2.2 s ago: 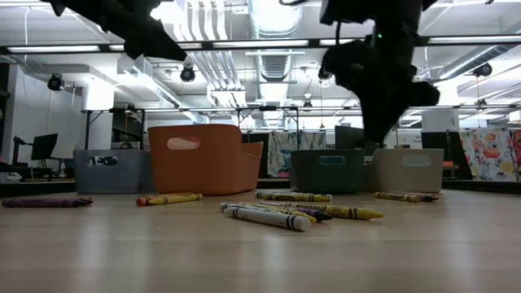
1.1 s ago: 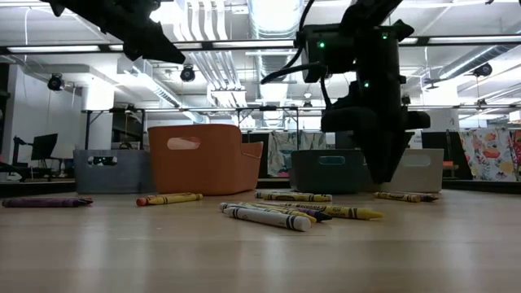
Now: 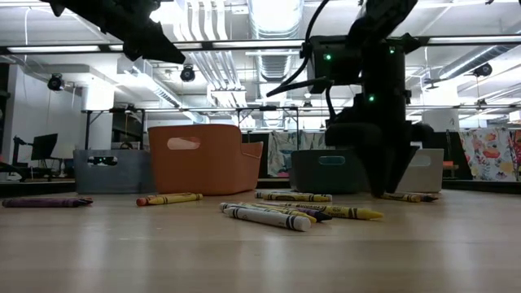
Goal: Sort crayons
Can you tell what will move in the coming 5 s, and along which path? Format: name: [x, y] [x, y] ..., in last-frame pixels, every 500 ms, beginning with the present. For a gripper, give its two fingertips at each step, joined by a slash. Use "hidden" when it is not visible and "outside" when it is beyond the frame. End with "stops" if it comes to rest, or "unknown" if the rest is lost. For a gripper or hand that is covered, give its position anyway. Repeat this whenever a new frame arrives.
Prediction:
yellow crayon: [398, 197] [401, 197] [391, 196] [348, 151] [319, 110] [373, 134] [396, 161] hidden hidden hidden hidden
robot's left gripper: [182, 61]/[182, 60] [182, 61]/[183, 60] [182, 61]/[183, 60] [182, 61]/[183, 59] [182, 61]/[183, 59] [182, 61]/[183, 60] [182, 60]/[183, 59] [182, 60]/[183, 59] [177, 68]/[179, 66] [175, 57]/[176, 53] [108, 115]/[108, 113]
robot's right gripper: [380, 195]/[390, 192] [376, 202]/[386, 200] [374, 201]/[376, 201] [332, 143]/[332, 143] [307, 105]/[307, 105] [375, 135]/[375, 135] [389, 162]/[389, 162] [383, 168]/[386, 167] [367, 151]/[372, 150] [341, 116]/[345, 116] [316, 89]/[319, 90]

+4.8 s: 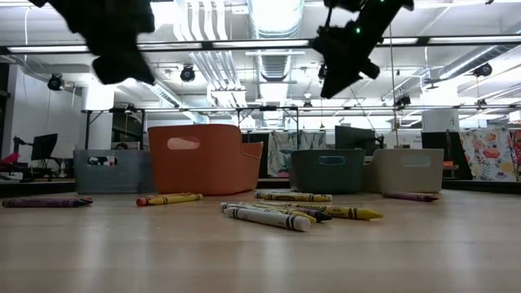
red crayon: [57, 200] [57, 200] [57, 200] [57, 200] [58, 200] [59, 200] [63, 199] [85, 146] [116, 115] [113, 133] [112, 160]
robot's left gripper: [152, 85]/[152, 81] [84, 141]/[81, 140] [88, 162]/[81, 162] [84, 185]/[73, 189] [86, 195]/[74, 200] [83, 203]/[73, 207] [85, 198]/[84, 198] [106, 146]/[106, 146] [133, 110]/[133, 110] [125, 129]/[125, 129] [126, 154]/[127, 155]
robot's right gripper: [324, 96]/[327, 97] [308, 89]/[311, 91] [307, 97]/[310, 98] stops

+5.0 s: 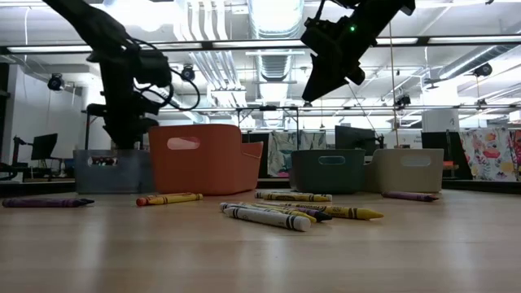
robot's left gripper: [126, 154]/[127, 155] [129, 156]/[129, 157] [127, 155]/[131, 157] [137, 130]/[141, 132] [164, 89]/[167, 88] [183, 63]/[185, 63] [190, 52]/[192, 52] [196, 39]/[198, 39] [196, 40]/[198, 39] [197, 39]/[198, 38] [198, 35]/[200, 34]
robot's right gripper: [306, 99]/[308, 100] [305, 99]/[308, 100] [305, 99]/[308, 100] [305, 99]/[308, 100] [302, 93]/[306, 96] [304, 78]/[308, 84] [310, 86]/[316, 93] [417, 123]/[425, 129] outside outside outside

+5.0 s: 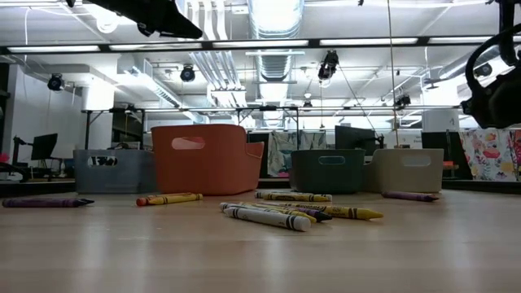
grayish white crayon: hidden hidden hidden hidden [318, 100] [275, 85] [243, 95] [225, 112] hidden hidden hidden
robot's left gripper: [198, 35]/[200, 34] [198, 35]/[200, 33] [200, 33]/[201, 31] [202, 27]/[203, 23] [201, 15]/[201, 10] [195, 5]/outside outside outside outside stops
robot's right gripper: outside outside outside [388, 119]/[389, 119] [309, 97]/[309, 97] [274, 73]/[274, 73] [239, 91]/[239, 91] [223, 112]/[223, 112] [216, 137]/[216, 137] [218, 156]/[218, 156] [216, 156]/[219, 156]

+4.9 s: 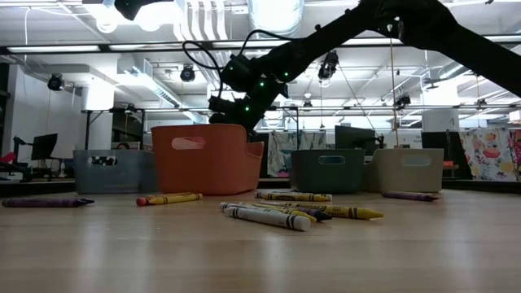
purple crayon: [45, 203] [45, 203] [45, 203] [45, 203] [45, 203] [45, 203] [45, 203] [31, 204] [24, 205] [42, 178] [134, 60]
robot's left gripper: outside [178, 12]/[177, 6] [173, 51]/[173, 45] [138, 79]/[134, 72] [66, 142]/[54, 140] [66, 173]/[51, 177] [59, 192]/[40, 199] [51, 203]/[31, 209] [41, 212]/[24, 218] [44, 193]/[43, 193] [147, 54]/[147, 54]
robot's right gripper: [217, 156]/[219, 156] [219, 127]/[222, 127] [255, 76]/[256, 79] [286, 58]/[286, 62] [295, 52]/[294, 57] [300, 39]/[299, 45] [299, 42]/[298, 47] [300, 42]/[298, 47] [299, 42]/[298, 47] [317, 58]/[316, 62] [290, 85]/[289, 88]

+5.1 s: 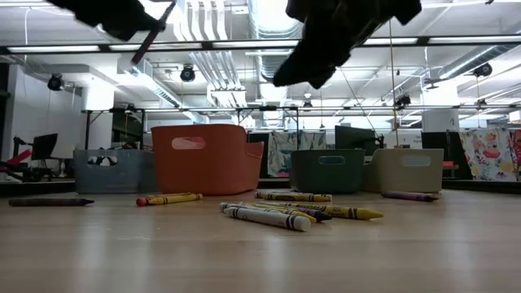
purple crayon: [155, 33] [204, 2] [225, 1] [239, 2] [240, 14] [253, 44] [284, 103] [304, 146] hidden hidden hidden
robot's left gripper: [161, 28]/[161, 28] outside outside outside outside outside outside outside outside stops
robot's right gripper: [277, 80]/[275, 83] [237, 8]/[237, 13] [233, 0]/[234, 11] [233, 2]/[235, 9] [235, 11]/[235, 11] [241, 49]/[241, 49] [287, 115]/[287, 115] [321, 157]/[321, 157] [324, 164]/[324, 164] [319, 163]/[319, 163] [324, 181]/[324, 181]

